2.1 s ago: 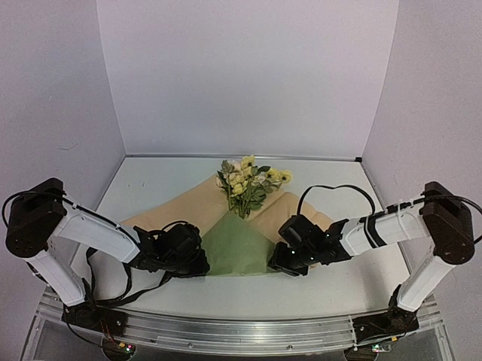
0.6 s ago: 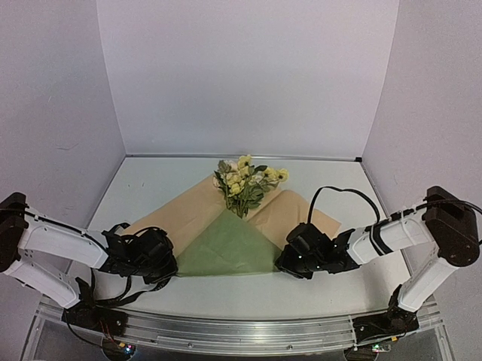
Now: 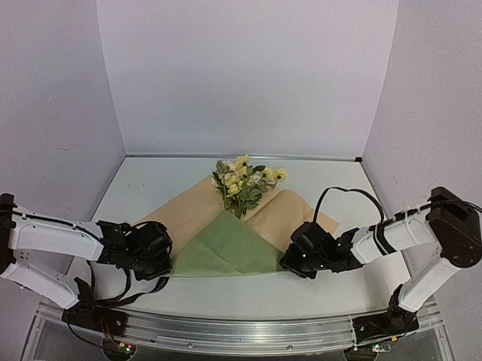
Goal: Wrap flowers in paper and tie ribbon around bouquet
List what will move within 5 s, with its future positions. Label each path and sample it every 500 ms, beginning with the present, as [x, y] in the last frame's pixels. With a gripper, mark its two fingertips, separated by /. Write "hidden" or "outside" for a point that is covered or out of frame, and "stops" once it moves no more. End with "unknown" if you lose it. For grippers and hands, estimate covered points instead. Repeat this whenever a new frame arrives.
green and tan wrapping paper: [227, 232] [227, 232] [227, 232] [227, 232] [227, 232] [228, 232] [230, 233] [231, 234] [235, 235] [240, 238] [244, 245]
yellow flower bouquet: [243, 196] [243, 196] [243, 196] [243, 196] [243, 196] [243, 196] [244, 196] [245, 196] [248, 199] [253, 202] [259, 205]
robot's left gripper: [161, 271]/[169, 268] [167, 276]/[171, 273] [177, 257]/[186, 255] [218, 249]/[225, 249] [228, 258]/[234, 259] [230, 261]/[236, 262] [234, 259]/[241, 260] [261, 261]/[265, 262] [274, 268]/[277, 269] [279, 268]/[284, 269] [255, 257]/[263, 259]
robot's right gripper: [281, 262]/[288, 266] [281, 262]/[288, 266] [289, 262]/[303, 268] [301, 270]/[318, 276] [299, 263]/[310, 269] [301, 262]/[308, 267] [308, 264]/[308, 264] [311, 258]/[311, 258] [320, 259]/[320, 259] [320, 257]/[320, 257] [340, 258]/[340, 258]

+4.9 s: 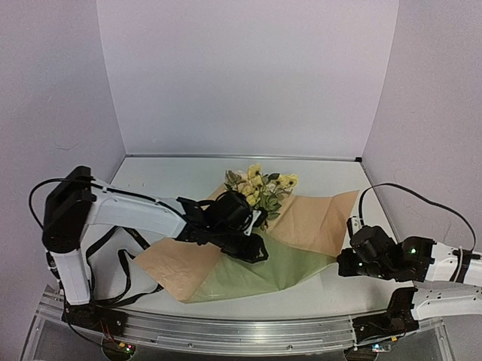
green and tan wrapping paper: [244, 245] [245, 246] [245, 248] [234, 250] [229, 251] [227, 250] [225, 249] stops
robot's left gripper: [259, 257]/[267, 259] [228, 286]/[232, 287] [230, 278]/[233, 279] [233, 274]/[235, 274] [232, 273]/[235, 273] [224, 259]/[229, 260] [214, 239]/[230, 236] [222, 233]/[236, 231] [230, 232]/[231, 232] [229, 232]/[229, 232] [225, 234]/[225, 234]
robot's right gripper: [339, 258]/[339, 258] [348, 258]/[348, 258] [333, 259]/[333, 259] [286, 261]/[286, 261] [261, 270]/[261, 270] [252, 272]/[252, 272] [248, 271]/[248, 271] [243, 271]/[243, 271] [238, 271]/[247, 273] [257, 275]/[265, 277] [268, 287]/[273, 288]

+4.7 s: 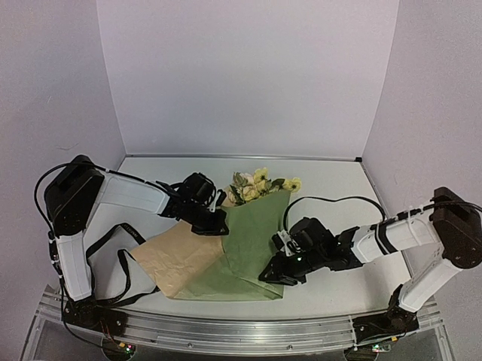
robot's left gripper: [227, 233]/[227, 233] [225, 234]/[225, 234] [217, 218]/[230, 219] [235, 257]/[241, 258] [232, 267]/[238, 267] stops
robot's right gripper: [260, 278]/[266, 280] [267, 286]/[272, 288] [264, 286]/[268, 287] [263, 285]/[267, 287] [261, 283]/[267, 286] [265, 265]/[271, 270] [268, 250]/[273, 256] [266, 240]/[271, 246] [275, 224]/[278, 230] [277, 215]/[281, 223] [277, 208]/[281, 215]

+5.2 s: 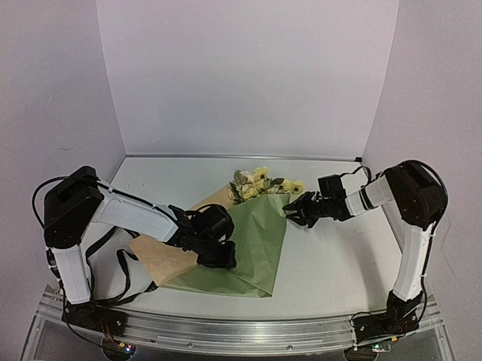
green and tan wrapping paper: [218, 245] [218, 245] [218, 245] [218, 244] [217, 244] [213, 241] stops
robot's left gripper: [229, 266]/[234, 266] [229, 265]/[234, 266] [229, 265]/[234, 265] [228, 265]/[233, 265] [227, 264]/[232, 264] [218, 264]/[224, 265] [193, 267]/[201, 265] [197, 277]/[203, 275] [192, 282]/[199, 280] [180, 285]/[187, 283] [148, 285]/[155, 280]
robot's right gripper: [284, 208]/[287, 216] [281, 193]/[284, 201] [279, 198]/[282, 206] [290, 199]/[293, 208] [256, 252]/[262, 259] [246, 274]/[251, 279] [245, 274]/[250, 278] [235, 269]/[241, 274] [226, 275]/[232, 279] stops

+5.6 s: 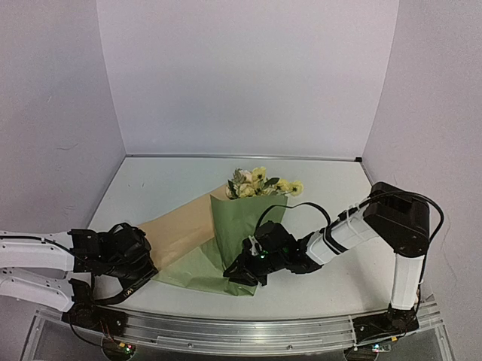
green and tan wrapping paper: [210, 240] [210, 240] [210, 240] [210, 239] [211, 236] [213, 232] [210, 235] [218, 231] [230, 231] [234, 230] [221, 232]
robot's left gripper: [148, 277]/[156, 271] [153, 283]/[160, 276] [150, 284]/[159, 277] [153, 282]/[160, 276] [156, 273]/[156, 272] [161, 259]/[161, 258] [156, 264]/[157, 263] [162, 257]/[162, 257] [187, 237]/[187, 237] [181, 243]/[204, 236] [171, 273]/[190, 264]

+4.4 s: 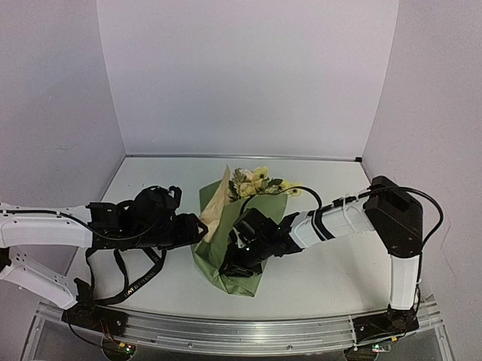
green and tan wrapping paper: [236, 230] [222, 232] [217, 233] [216, 234] [216, 235] [215, 235] [215, 235] [215, 235] [218, 233] [224, 230] [239, 230]
robot's left gripper: [190, 235]/[206, 230] [170, 270]/[194, 260] [175, 271]/[176, 271] [177, 264]/[182, 261] [176, 265]/[177, 265] [175, 268]/[175, 268] [174, 269]/[174, 269] [174, 269]/[175, 268] [175, 267]/[175, 267] [188, 254]/[189, 254] [212, 247]/[212, 247]
robot's right gripper: [221, 272]/[227, 274] [221, 272]/[227, 274] [220, 272]/[227, 274] [218, 275]/[229, 276] [224, 291]/[237, 286] [228, 291]/[235, 288] [214, 284]/[219, 283] [210, 289]/[212, 289] [209, 282]/[217, 281] [232, 260]/[237, 259] [223, 265]/[228, 265]

